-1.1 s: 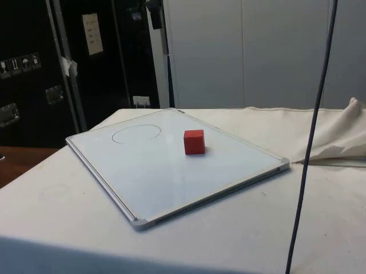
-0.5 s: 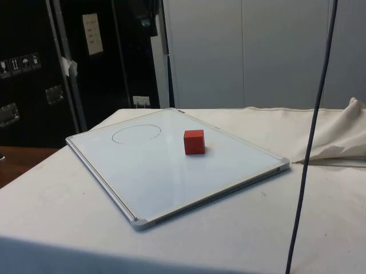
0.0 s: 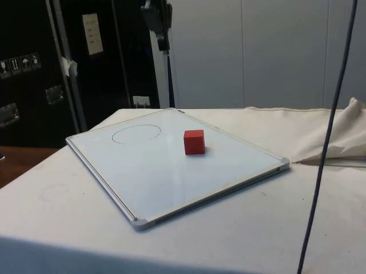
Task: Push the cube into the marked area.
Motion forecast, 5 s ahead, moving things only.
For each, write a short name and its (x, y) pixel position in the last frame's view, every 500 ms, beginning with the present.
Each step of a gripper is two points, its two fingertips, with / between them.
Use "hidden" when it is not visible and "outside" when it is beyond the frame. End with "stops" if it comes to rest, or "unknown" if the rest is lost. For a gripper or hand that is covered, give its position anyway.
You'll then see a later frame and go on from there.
red cube: (194, 142) (194, 142) (194, 142) (194, 142) (194, 142) (193, 142) (190, 141) (187, 141) (184, 140) (179, 140) (177, 138)
robot gripper: (164, 50)/(165, 49) (182, 70)/(183, 68) (198, 92)/(199, 90) (210, 113)/(211, 112) (212, 130)/(212, 129) (207, 144)/(207, 143) (204, 152)/(204, 150) (198, 149)/(199, 147) (192, 142)/(193, 140) (184, 143)/(186, 141) (180, 140)/(183, 138)

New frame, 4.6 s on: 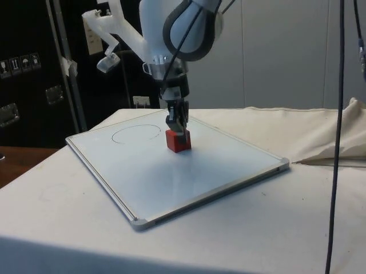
red cube: (178, 140) (177, 137) (175, 134) (171, 132) (166, 130) (162, 128) (158, 125) (154, 124) (153, 124) (152, 123) (149, 123)
robot gripper: (182, 143)/(184, 142) (180, 139)/(182, 138) (179, 136)/(181, 134) (175, 136)/(177, 134) (169, 135)/(172, 133) (167, 130)/(170, 129) (165, 126)/(168, 124) (164, 126)/(167, 124) (167, 121)/(170, 119) (166, 116)/(169, 115) (161, 115)/(164, 114)

